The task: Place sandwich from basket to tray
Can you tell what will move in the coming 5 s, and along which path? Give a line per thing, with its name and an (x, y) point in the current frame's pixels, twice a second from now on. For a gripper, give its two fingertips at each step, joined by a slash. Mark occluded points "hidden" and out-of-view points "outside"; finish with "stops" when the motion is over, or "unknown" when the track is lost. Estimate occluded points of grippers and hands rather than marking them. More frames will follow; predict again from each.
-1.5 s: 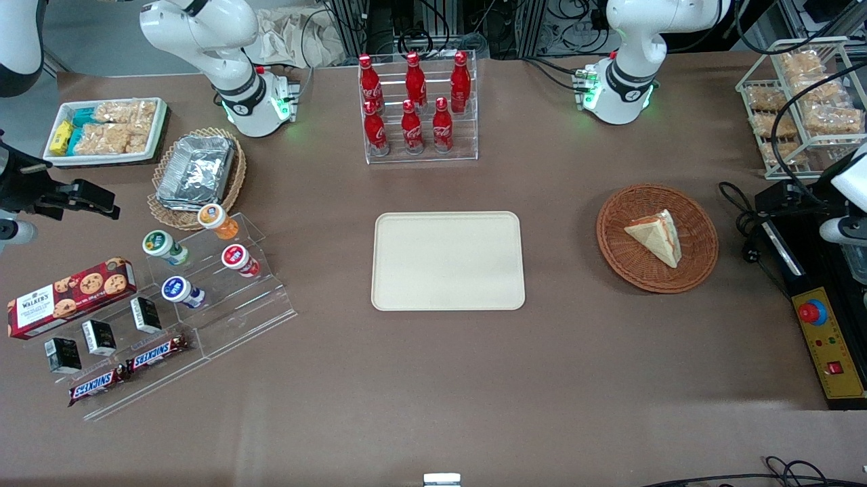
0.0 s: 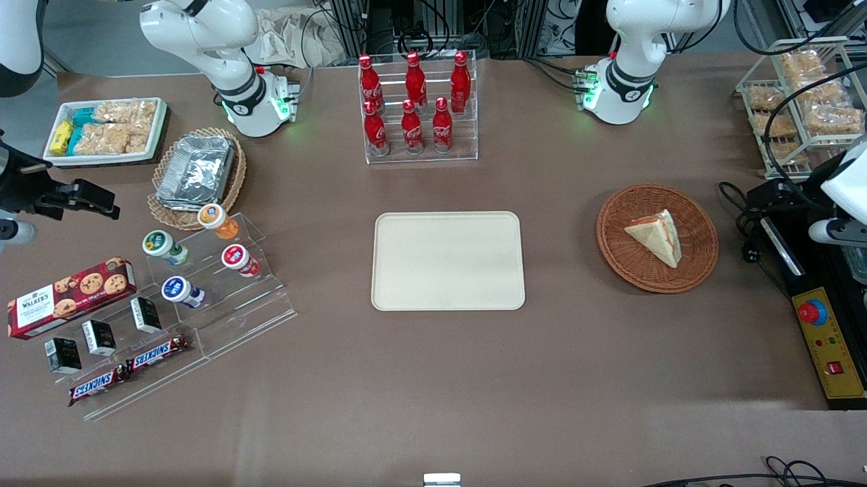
triangular sandwich: (656, 237) (656, 237) (656, 237) (656, 237) (656, 237) (656, 237) (656, 237) (657, 235) (670, 226) stops
gripper: (747, 213)/(802, 218) (720, 223)/(762, 209) (687, 233)/(716, 210) (673, 236)/(696, 210) (661, 241)/(682, 214) (650, 243)/(668, 216) (645, 243)/(660, 220) (649, 234)/(657, 223) (661, 222)/(669, 211) (694, 213)/(706, 205) (726, 207)/(742, 201)

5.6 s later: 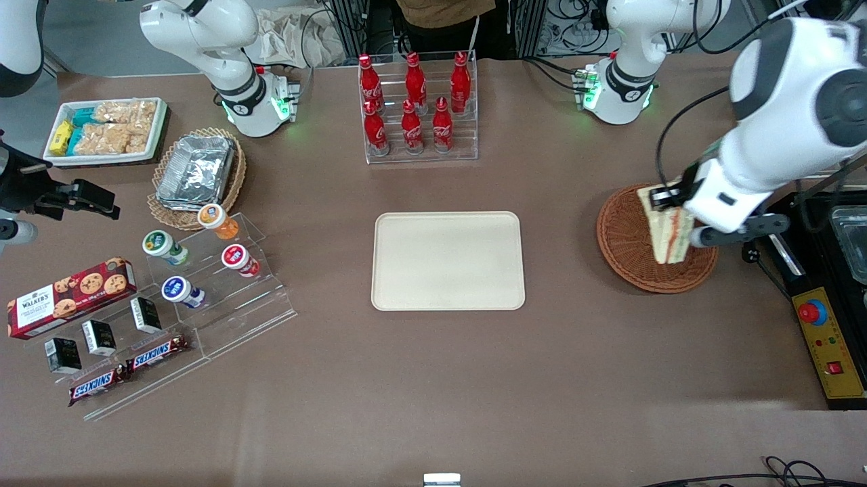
triangular sandwich: (668, 226) (618, 238) (569, 250) (519, 262) hidden hidden hidden hidden (503, 264) stops
gripper: (657, 209)/(675, 205) (591, 217)/(608, 214) (538, 235)/(554, 231) (506, 249)/(520, 245) (497, 254)/(510, 251) (496, 254)/(508, 250) (494, 255)/(514, 250) (487, 259)/(523, 250) (541, 253)/(582, 242) (651, 246)/(698, 245) (710, 235)/(762, 239)

